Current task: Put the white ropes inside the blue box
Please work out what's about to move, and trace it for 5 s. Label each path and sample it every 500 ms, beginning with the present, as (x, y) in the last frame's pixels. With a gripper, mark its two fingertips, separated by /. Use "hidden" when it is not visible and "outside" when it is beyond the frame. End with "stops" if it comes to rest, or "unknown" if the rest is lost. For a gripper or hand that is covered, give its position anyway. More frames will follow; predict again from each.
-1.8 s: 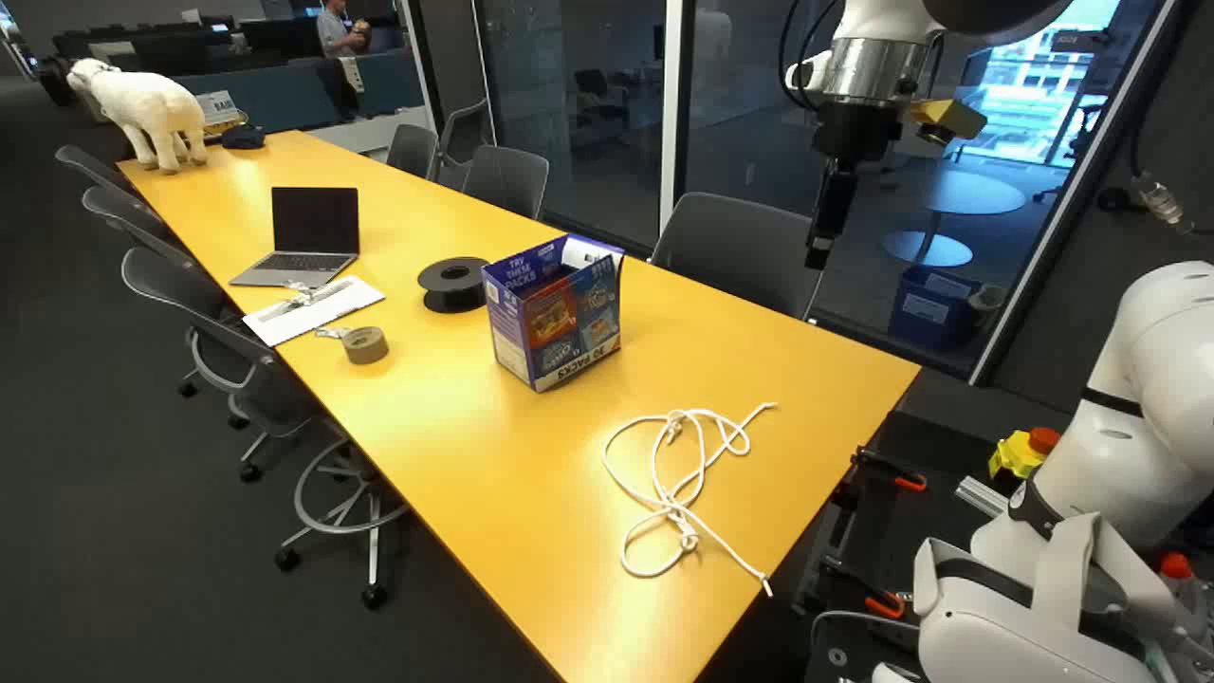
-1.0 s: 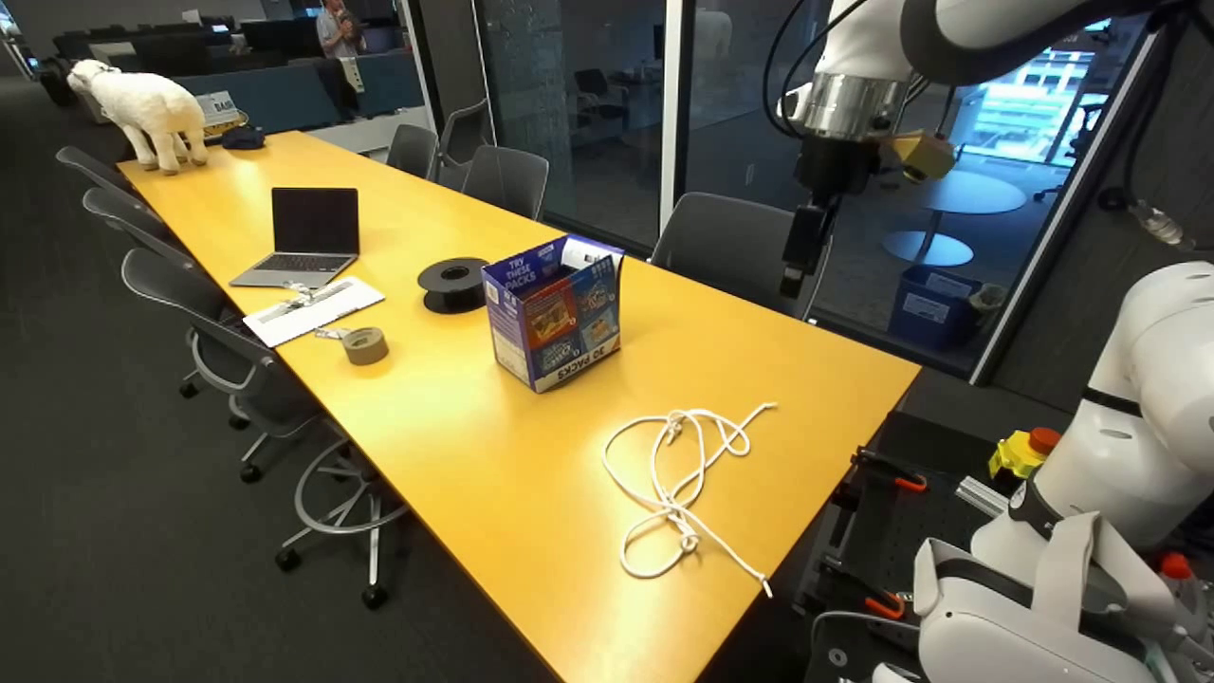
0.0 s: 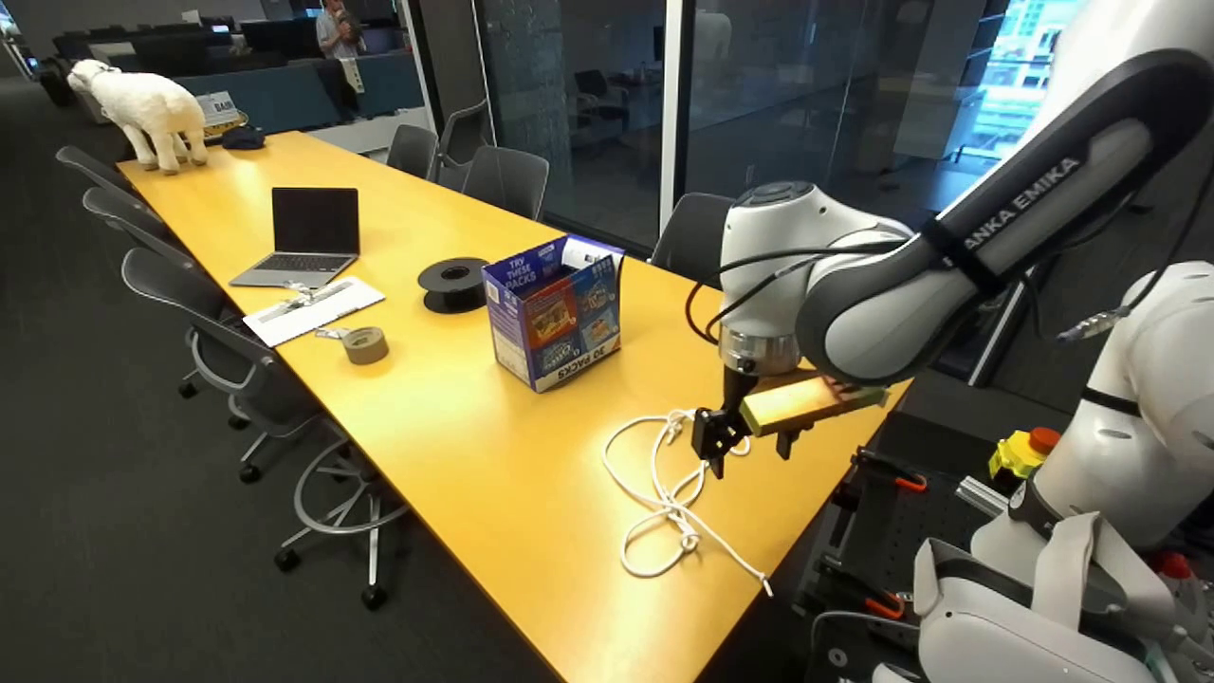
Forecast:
gripper: (778, 454)/(719, 473) (741, 490)/(682, 494) (706, 507)/(651, 510) (694, 502)/(640, 508) (697, 501)/(644, 508) (699, 506)/(646, 514) (703, 507)/(649, 515) (704, 507)/(650, 515) (697, 514)/(659, 520) (678, 518)/(669, 519) (672, 516)/(666, 517)

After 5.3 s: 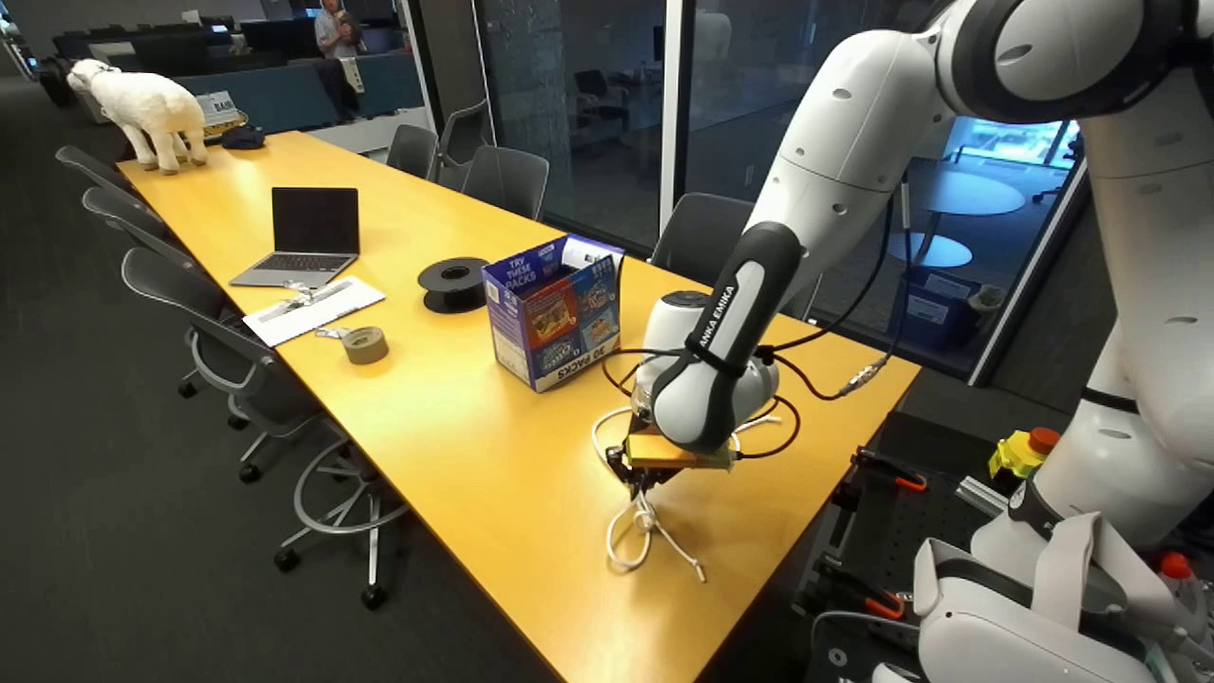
white knotted rope: (662, 482) (616, 423) (585, 333) (557, 234) (537, 168) (527, 155) (529, 199) (536, 226) (543, 252) (548, 294) hidden
gripper: (638, 496)/(634, 496) (570, 406)/(566, 406) (538, 281)/(535, 280) (534, 150)/(530, 149) (510, 78)/(506, 76) (512, 66)/(507, 64) (515, 114)/(511, 112) (528, 161)/(523, 160) (542, 204)/(538, 204) (556, 219)/(540, 218) (586, 217)/(546, 224)

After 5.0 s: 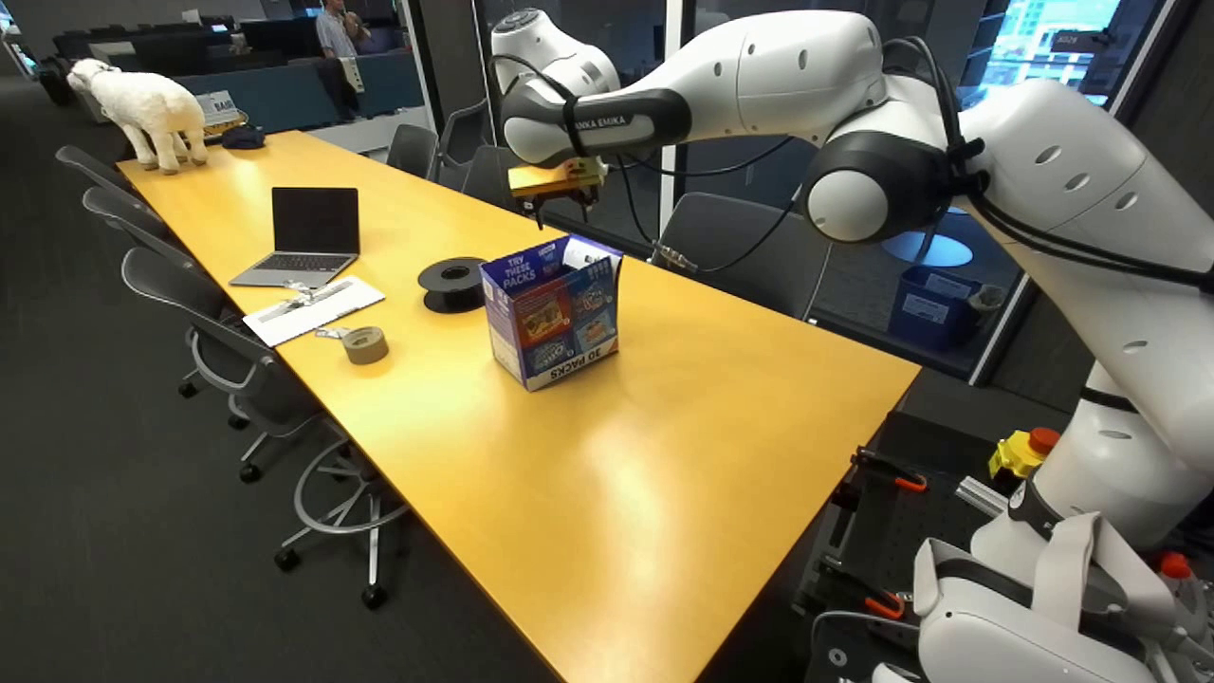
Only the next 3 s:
gripper: (586, 217)/(546, 224) (626, 189)/(583, 211) (632, 214)/(596, 240) (636, 247)/(604, 274) (699, 247)/(669, 275) (775, 238)/(745, 268) (862, 227)/(832, 254)

